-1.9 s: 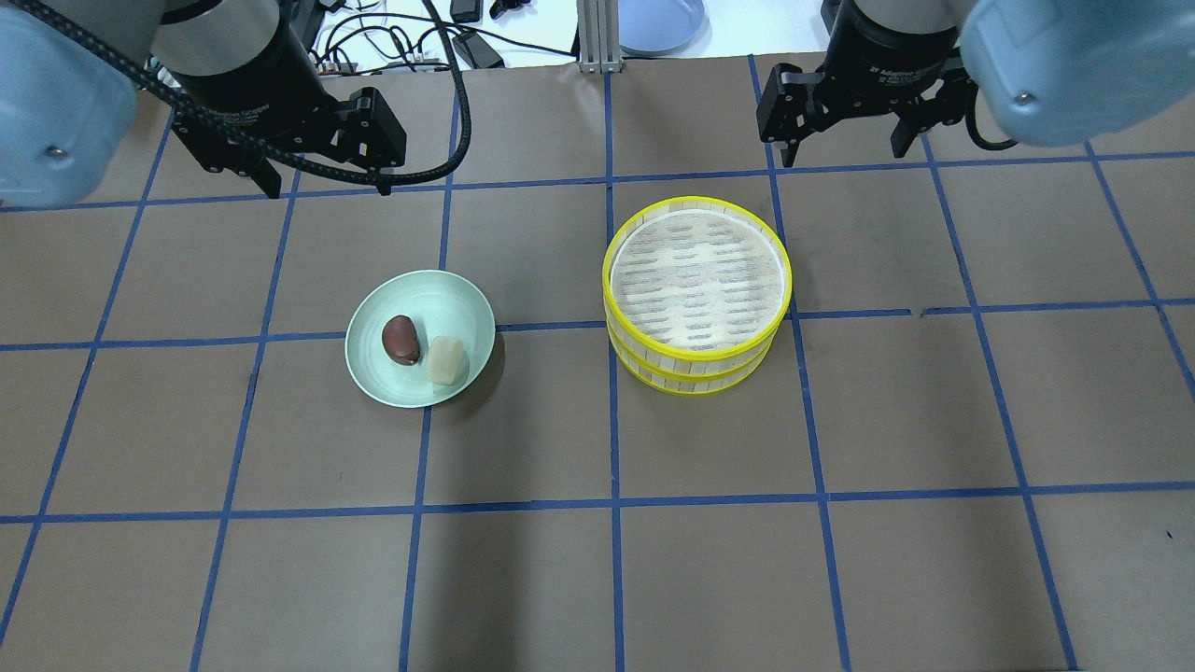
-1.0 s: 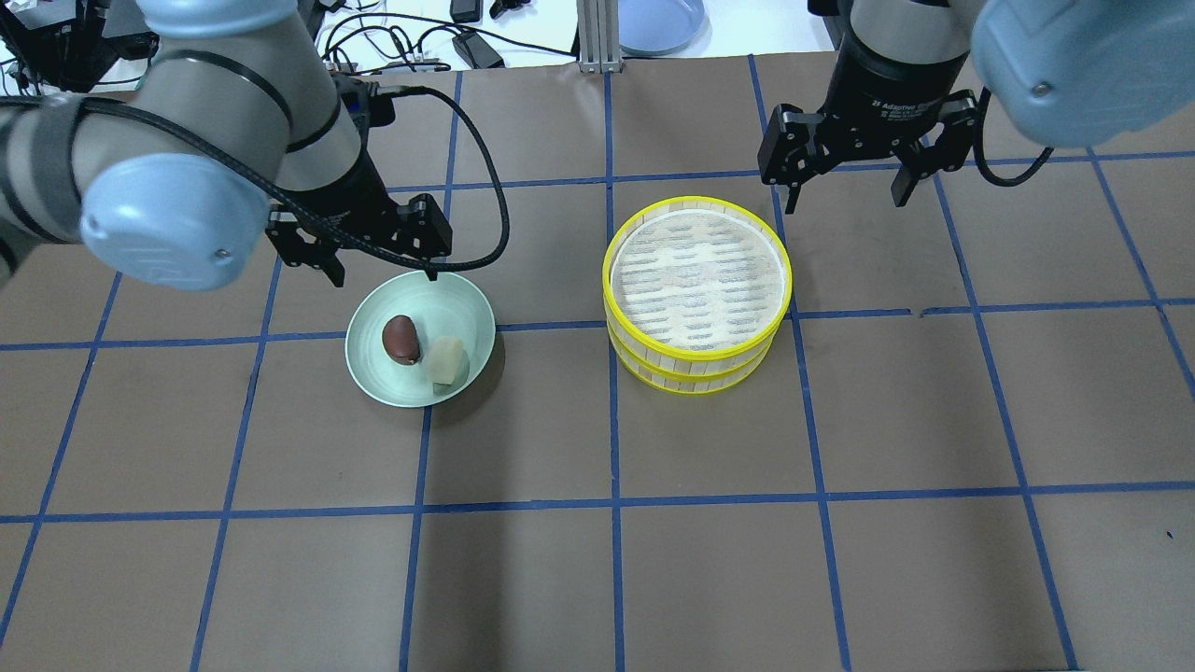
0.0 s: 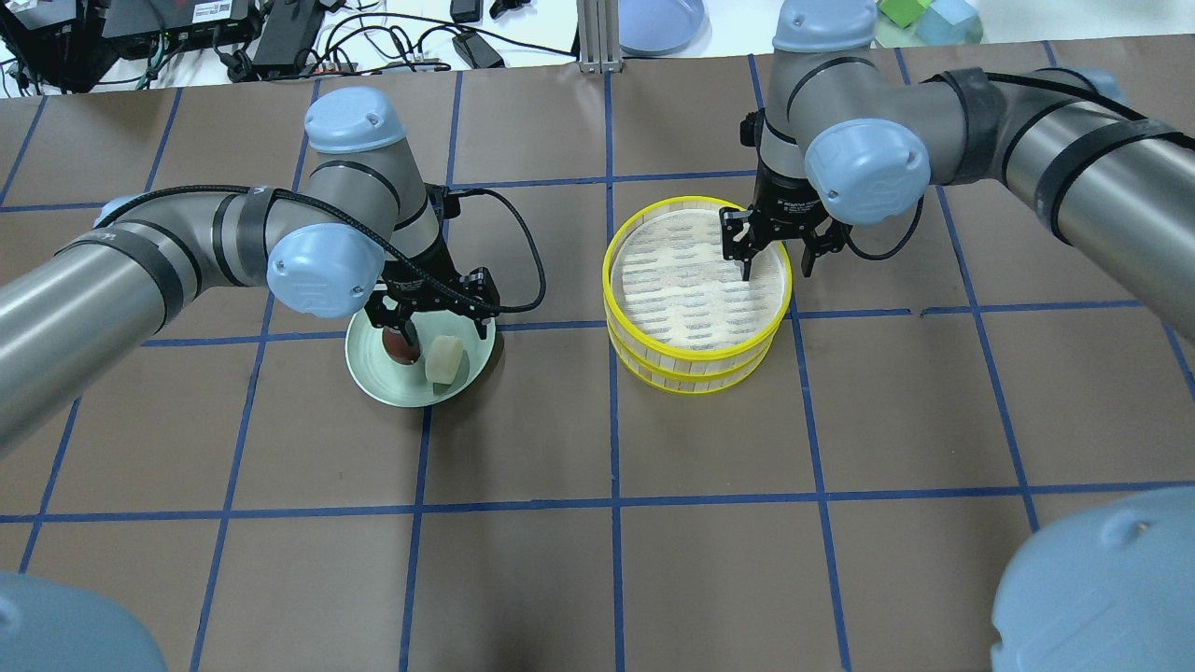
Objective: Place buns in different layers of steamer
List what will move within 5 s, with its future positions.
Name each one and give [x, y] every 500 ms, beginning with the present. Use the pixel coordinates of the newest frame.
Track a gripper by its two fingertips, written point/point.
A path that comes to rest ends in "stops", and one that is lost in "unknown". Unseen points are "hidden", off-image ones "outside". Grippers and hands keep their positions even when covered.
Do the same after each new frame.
white bun: [446, 360] [447, 360] [449, 358] [451, 357] [439, 343] [419, 293] [416, 260] [488, 265] [592, 280] [686, 301] [722, 306]
yellow-rimmed steamer tray: [696, 286] [691, 283] [716, 270] [745, 263] [742, 264] [719, 267] [714, 244] [799, 210] [875, 200] [901, 205] [903, 208]
yellow-rimmed steamer tray: [691, 310] [687, 308] [710, 296] [738, 287] stops
robot's left gripper: [414, 345]/[480, 337] [422, 356]/[483, 350] [430, 362]/[478, 357] [440, 357]/[460, 357] [436, 339]/[440, 339] [408, 277]/[413, 277] [411, 253]/[417, 253] [468, 250]/[473, 250] [585, 270]/[590, 269] [684, 297]/[688, 294] [721, 301]/[727, 296]
robot's right gripper: [744, 273]/[807, 270] [772, 278]/[779, 278] [803, 266]/[809, 266] [832, 261]/[839, 261] [830, 263]/[837, 263] [803, 267]/[809, 267] [802, 242]/[808, 242] [892, 200]/[900, 200] [985, 196]/[993, 196] [1001, 199]/[1009, 199] [1001, 202]/[1009, 202]

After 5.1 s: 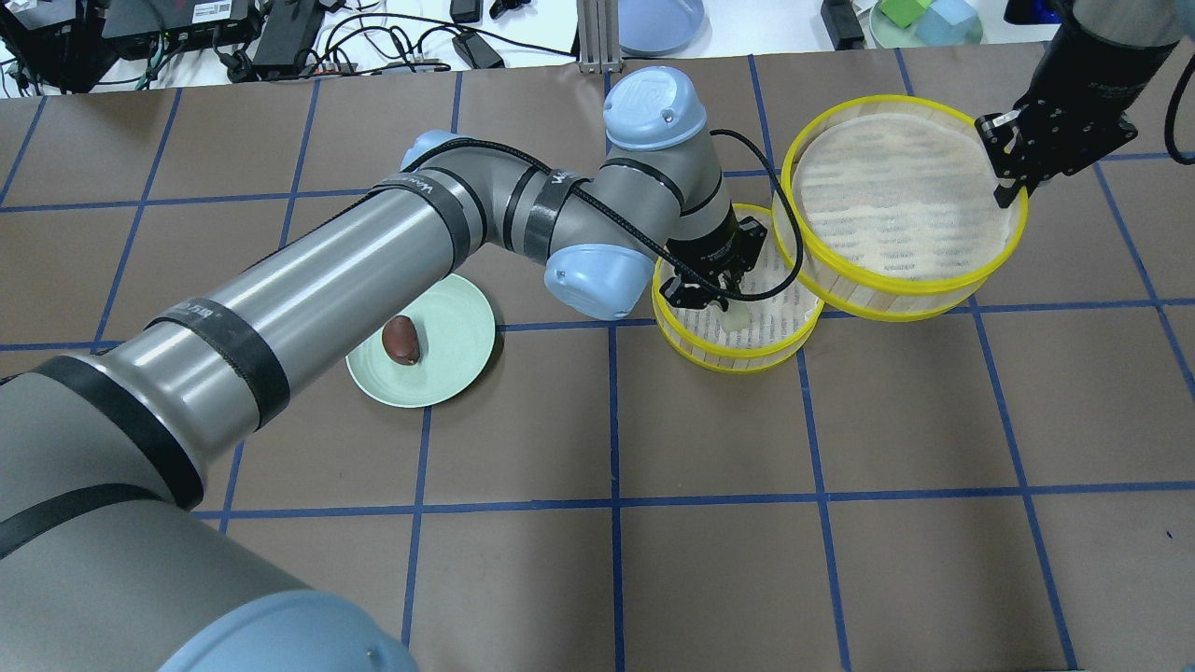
white bun: [728, 306] [716, 316] [712, 322] [710, 325] [710, 325] [710, 325] hidden hidden hidden hidden hidden
brown bun: [400, 340] [400, 340] [400, 340] [400, 340] [400, 340] [400, 340] [400, 340] [403, 341] [405, 343] [402, 307] [404, 264]
yellow-rimmed steamer tray: [904, 209] [904, 209] [905, 210] [884, 212] [813, 218] [767, 238] [748, 255] [745, 260] [741, 265] [722, 271] [717, 271]
yellow-rimmed steamer tray: [738, 287] [738, 287] [738, 287] [738, 287] [738, 287] [738, 287] [738, 287] [738, 287] [733, 288] [716, 293] [711, 295]
robot's left gripper: [721, 303]/[729, 296] [709, 313]/[741, 286] [686, 297]/[738, 258] [589, 269]/[649, 235] [456, 278]/[524, 269] [393, 315]/[458, 312] [384, 336]/[448, 335] [384, 346]/[436, 347] [396, 348]/[412, 349] [395, 309]/[406, 310] [395, 264]/[404, 264]
robot's right gripper: [1001, 202]/[1009, 202] [1002, 202]/[1010, 202] [1005, 204]/[1013, 203] [991, 207]/[998, 207] [896, 213]/[903, 213] [847, 235]/[854, 235] [832, 246]/[839, 245] [830, 251]/[836, 250] [823, 257]/[829, 256] [801, 264]/[808, 264] [798, 218]/[853, 214]

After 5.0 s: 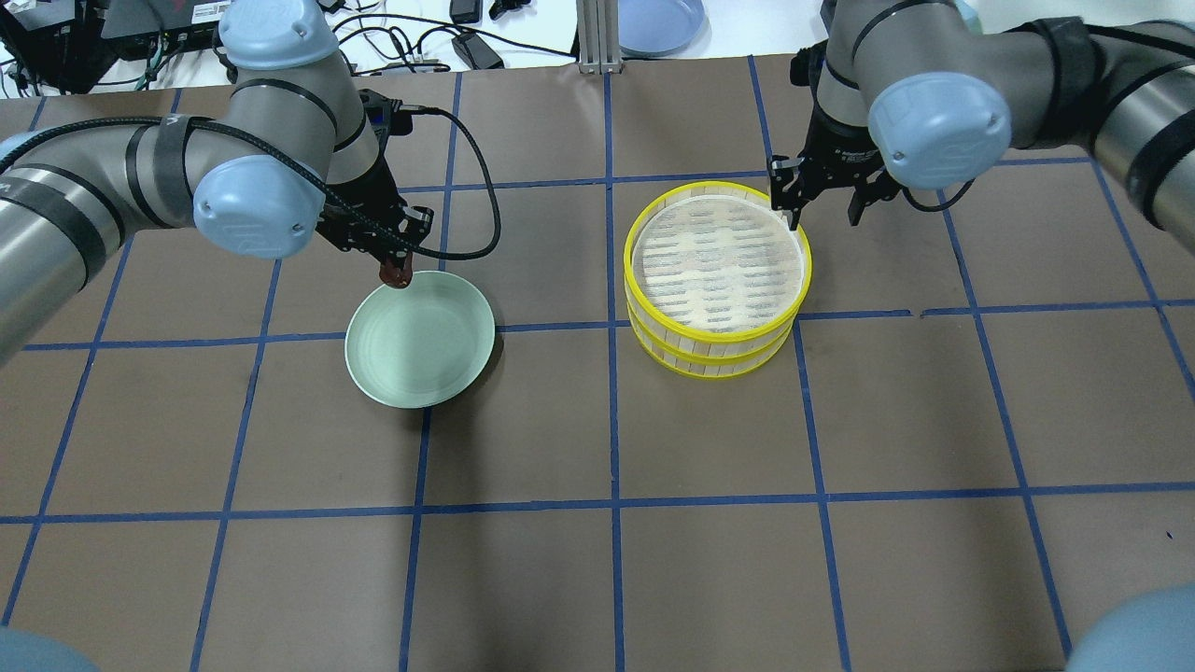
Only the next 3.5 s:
brown bun: [396, 265] [486, 257] [609, 266] [673, 269] [717, 259] [706, 273] [702, 278] [699, 283]
robot's left gripper: [392, 267]/[400, 268] [479, 253]/[488, 252] [604, 266]/[613, 263] [665, 268]/[672, 263] [652, 277]/[689, 257] [571, 250]/[643, 221] [384, 214]/[465, 199] [280, 212]/[377, 198]
robot's right gripper: [796, 224]/[847, 221] [823, 164]/[919, 157] [836, 165]/[940, 160] [825, 178]/[928, 174] stops

